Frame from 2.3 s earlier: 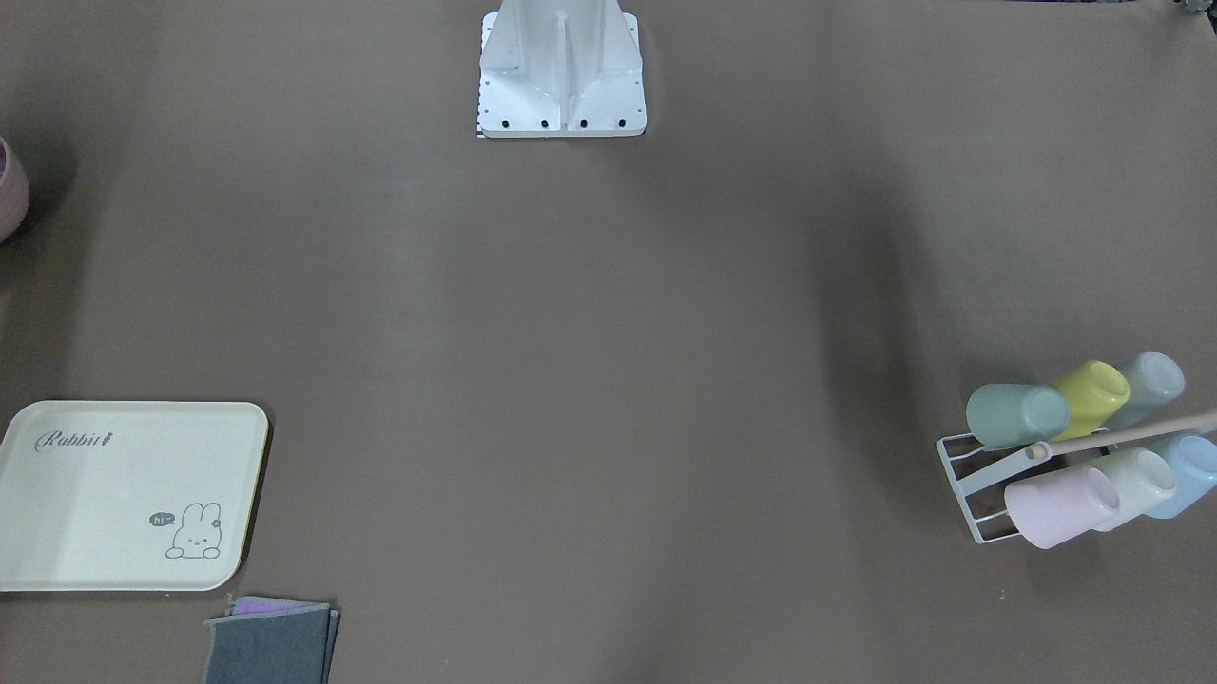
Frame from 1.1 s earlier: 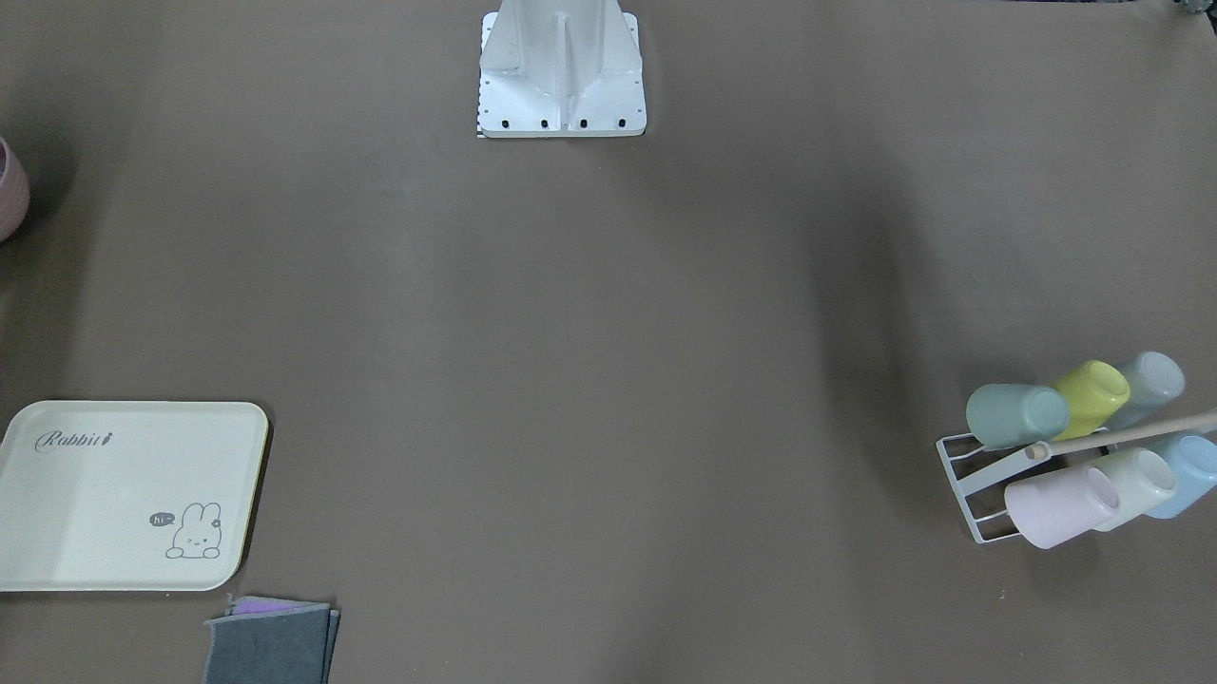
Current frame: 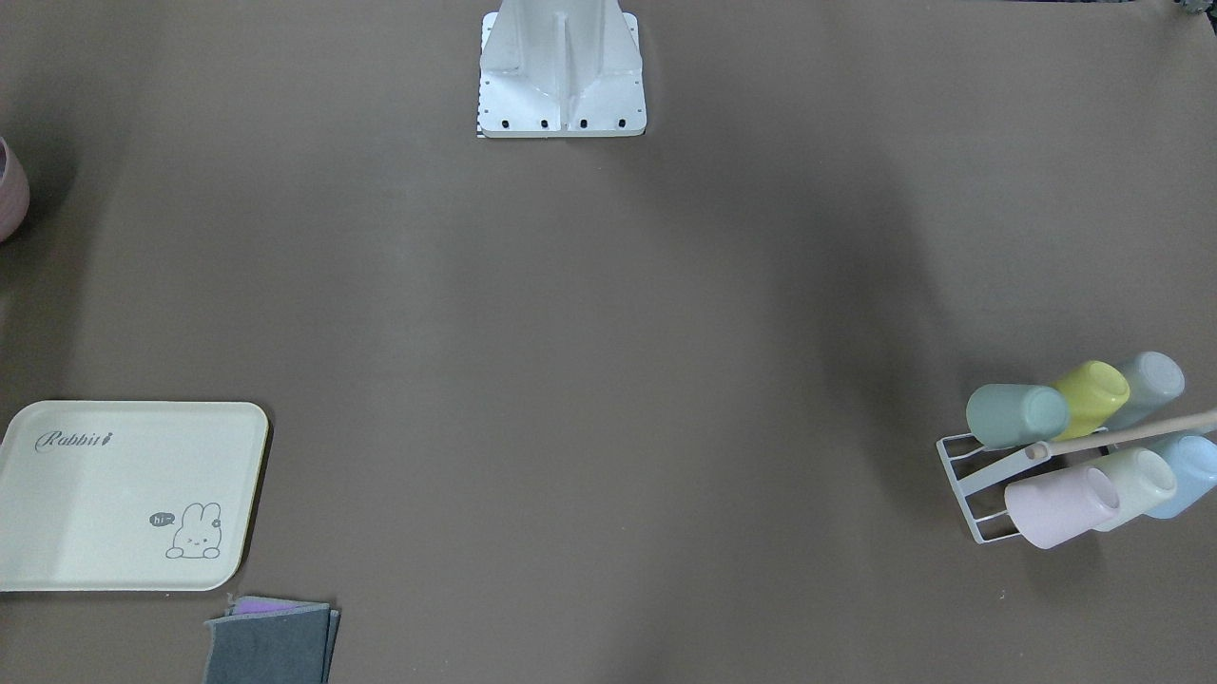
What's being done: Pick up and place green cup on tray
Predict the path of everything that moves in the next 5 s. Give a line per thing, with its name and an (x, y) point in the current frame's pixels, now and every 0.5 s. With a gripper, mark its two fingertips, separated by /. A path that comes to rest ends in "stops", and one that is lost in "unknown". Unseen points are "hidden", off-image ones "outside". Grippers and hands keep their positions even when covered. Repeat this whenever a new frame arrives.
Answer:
robot's left gripper: outside outside/(1134, 293) (1101, 304)/(1016, 276) (1050, 324)/(977, 284) (982, 318)/(956, 280) (949, 343)/(969, 304) (961, 348)/(993, 309) (955, 357)/(992, 319) (928, 379)/(977, 347) (945, 386)/(996, 355) (973, 393)/(1021, 361)
robot's right gripper: outside outside outside outside outside outside (20, 432)/outside (35, 434)/outside (31, 434)/outside stops

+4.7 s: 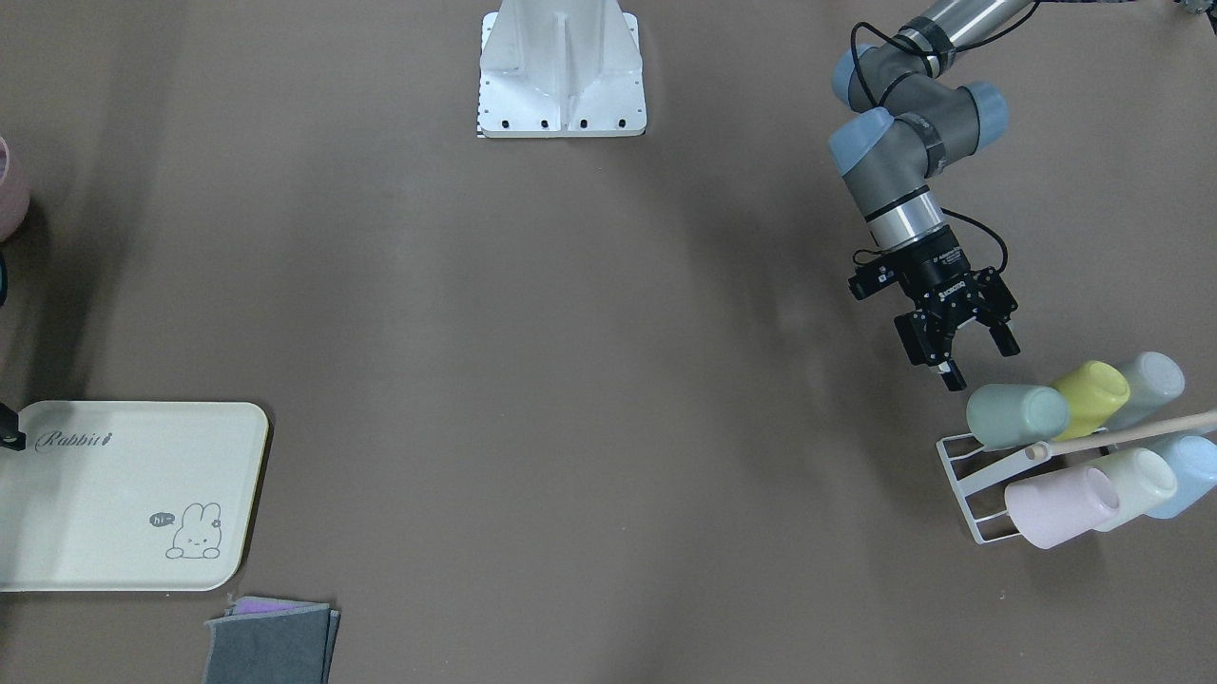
green cup: (1017, 414) (1017, 414) (1017, 414) (1017, 414) (1018, 415) (1020, 417) (1021, 418) (1018, 424) (1021, 417) (1039, 384) (1056, 352)
cream rabbit tray: (125, 496) (125, 496) (124, 496) (139, 482) (154, 473) (184, 460) (243, 430) (415, 412) (539, 397) (555, 389) (571, 381)
robot's left gripper: (959, 388)/(1009, 356) (976, 396)/(1023, 364) (978, 408)/(1027, 377) (979, 423)/(1031, 392) (976, 433)/(1028, 401) (979, 437)/(1030, 405) (980, 443)/(1029, 412) (978, 453)/(1025, 424) (977, 460)/(1023, 434) (992, 436)/(1040, 412) (1014, 393)/(1066, 372)
robot's right gripper: (25, 436)/outside (22, 438)/outside (15, 442)/outside (15, 453)/(10, 454) (23, 456)/(18, 458) (16, 408)/(12, 410) (82, 392)/(79, 394) (310, 375)/(306, 376) (433, 350)/(430, 351) (469, 340)/(466, 340) (470, 335)/(467, 335)

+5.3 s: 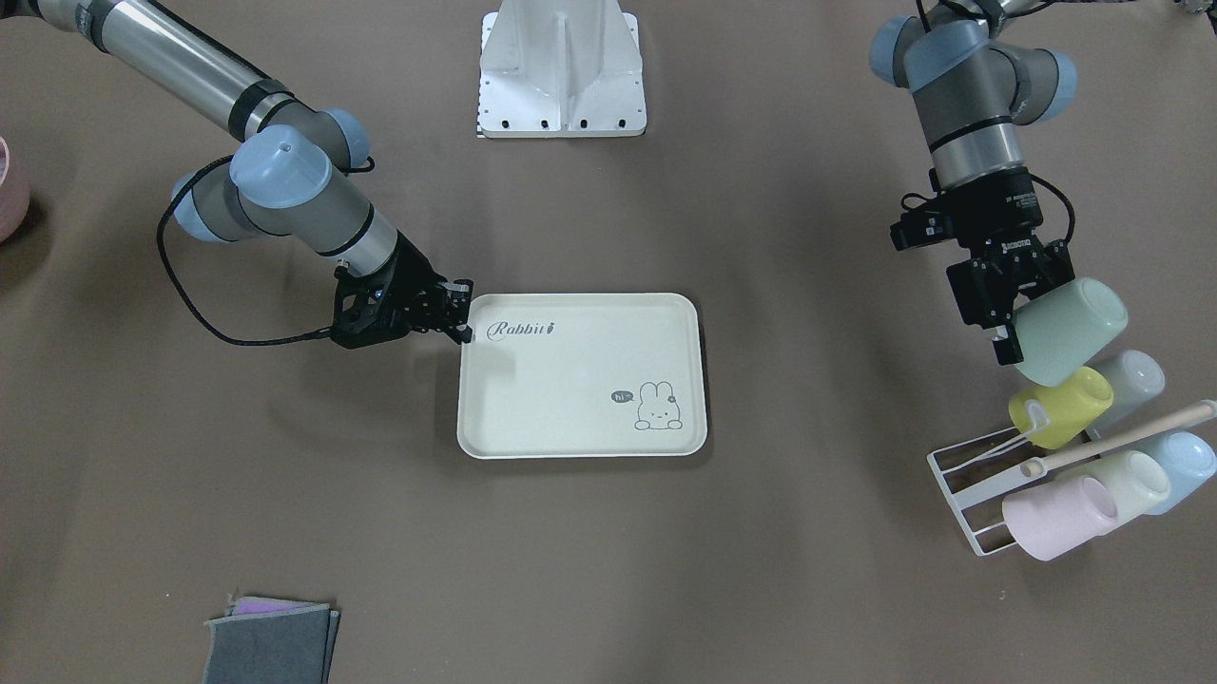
green cup: (1069, 329) (1016, 329) (948, 333) (870, 337) (784, 343) (684, 323) (620, 316) (604, 336) (589, 358) (578, 372) (574, 376)
robot's left gripper: (1016, 363)/(1062, 348) (984, 354)/(1001, 346) (945, 349)/(909, 341) (887, 363)/(833, 343) (801, 369)/(750, 344) (698, 346)/(653, 317) (633, 337)/(591, 311) (602, 348)/(559, 323) (602, 378)/(558, 356) (595, 397)/(551, 376) (592, 398)/(545, 376)
robot's right gripper: (470, 333)/(467, 334) (464, 334)/(461, 335) (454, 335)/(451, 335) (454, 334)/(450, 335) (472, 328)/(434, 337) (439, 330)/(382, 341) (339, 297)/(278, 302) (177, 281)/(105, 293) (9, 246)/outside outside outside

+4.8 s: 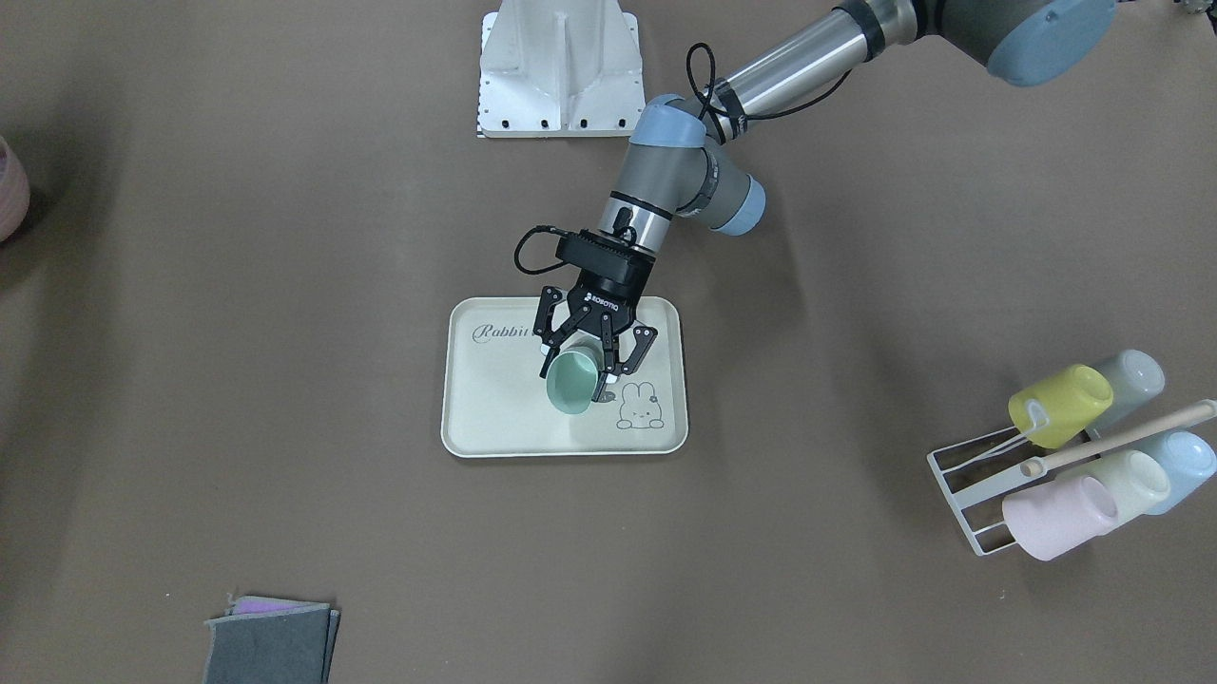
robot's left gripper: (592, 399)/(547, 378) (592, 398)/(544, 376) (592, 398)/(544, 376) (594, 398)/(543, 374) (594, 397)/(542, 373) (596, 397)/(542, 371) (597, 396)/(542, 370) (597, 396)/(542, 370) (599, 396)/(543, 369) (590, 385)/(526, 353) (673, 383)/(596, 345)

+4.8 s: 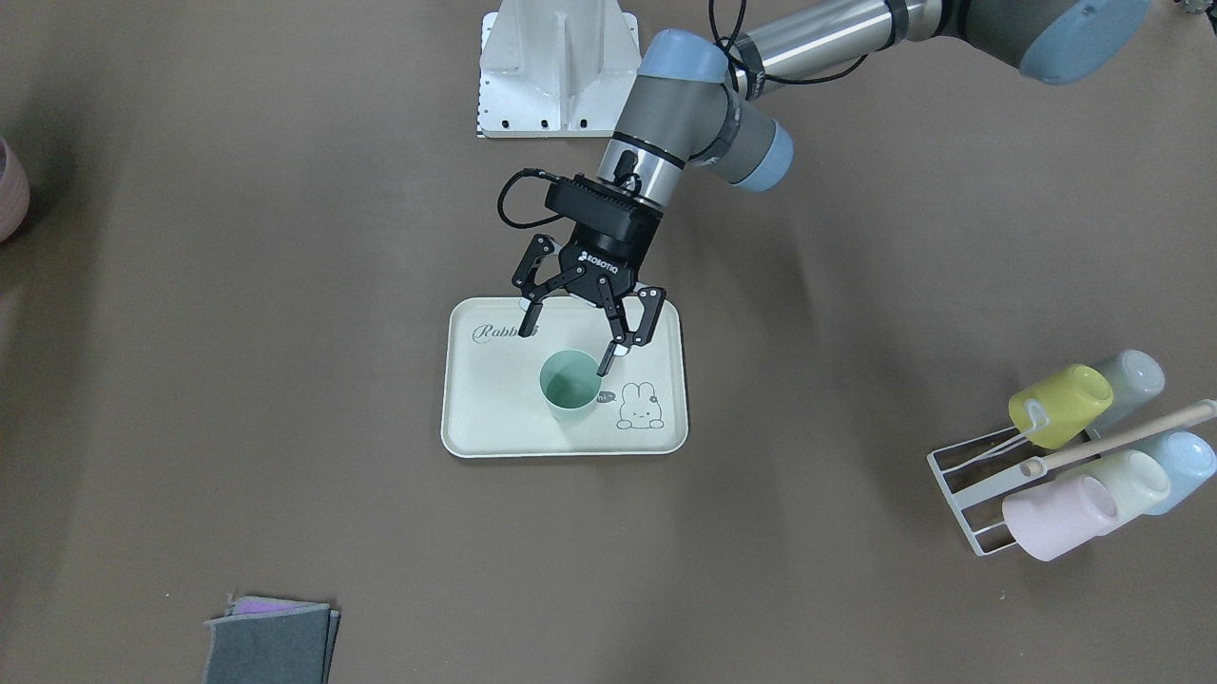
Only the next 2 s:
robot's left gripper: (602, 373)/(531, 338) (870, 406)/(782, 368) outside/(1184, 338) outside outside

